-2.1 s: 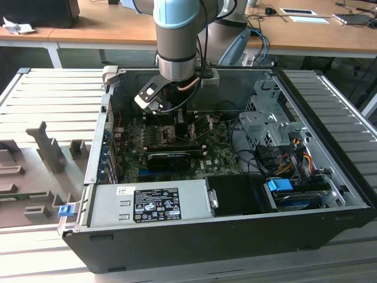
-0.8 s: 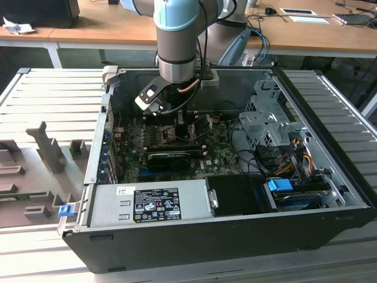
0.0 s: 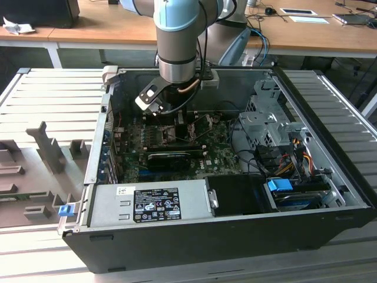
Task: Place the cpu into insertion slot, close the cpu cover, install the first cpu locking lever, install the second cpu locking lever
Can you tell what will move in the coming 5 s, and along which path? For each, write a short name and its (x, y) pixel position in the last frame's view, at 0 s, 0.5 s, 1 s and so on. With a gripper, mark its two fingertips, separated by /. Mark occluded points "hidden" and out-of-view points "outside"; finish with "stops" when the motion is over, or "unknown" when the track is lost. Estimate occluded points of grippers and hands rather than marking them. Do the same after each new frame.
gripper: (182, 147)/(180, 133) (182, 146)/(180, 132) (182, 142)/(180, 128) (181, 137)/(181, 134) (181, 135)/(181, 135) (181, 134)/(181, 134) (187, 132)/(187, 132) (187, 132)/(187, 131) (187, 130)/(187, 130) (187, 127)/(187, 127) (187, 123)/(187, 123)

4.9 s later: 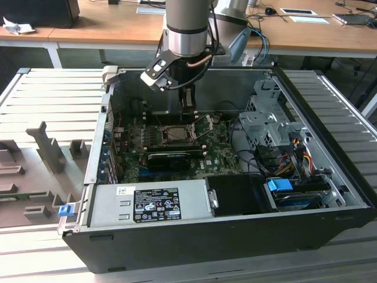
gripper: (187, 124)/(187, 124) (187, 121)/(187, 121) (188, 120)/(187, 120) (190, 120)/(190, 120) (193, 120)/(193, 120) (195, 120)/(195, 119) (197, 118)/(197, 118) (203, 118)/(203, 118) (208, 118)/(208, 118) (212, 118)/(212, 118) (215, 118)/(215, 117)

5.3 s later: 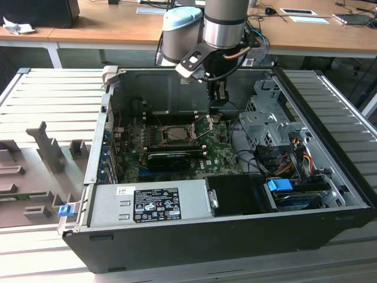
gripper: (215, 118)/(215, 117) (218, 118)/(218, 117) (221, 120)/(221, 120) (224, 124)/(224, 124) (223, 127)/(223, 127) (219, 127)/(219, 127) (215, 126)/(215, 125) (212, 126)/(212, 126) (211, 126)/(211, 126) (209, 126)/(209, 126) (206, 126)/(206, 126)

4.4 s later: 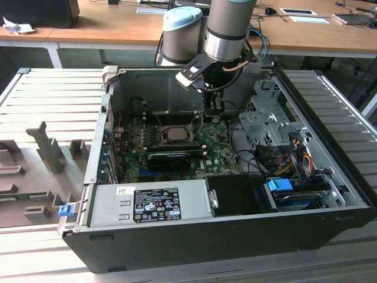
metal CPU socket cover: (196, 125) (194, 125) (193, 125) (190, 126) (180, 132) stops
gripper: (209, 126)/(209, 126) (207, 126)/(207, 126) (204, 127)/(204, 126) (200, 127)/(200, 127) (195, 127)/(195, 127) (189, 128)/(189, 128) (185, 130)/(185, 130) (184, 131)/(184, 131) (181, 132)/(181, 132) (180, 132)/(180, 132) (179, 132)/(178, 132)

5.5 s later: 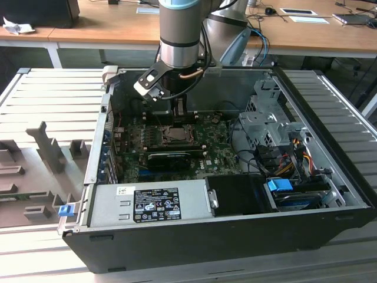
gripper: (178, 132)/(178, 132) (179, 132)/(178, 131) (179, 131)/(179, 130) (179, 129)/(179, 129) (179, 127)/(179, 127) (179, 123)/(179, 123) (179, 118)/(179, 118) stops

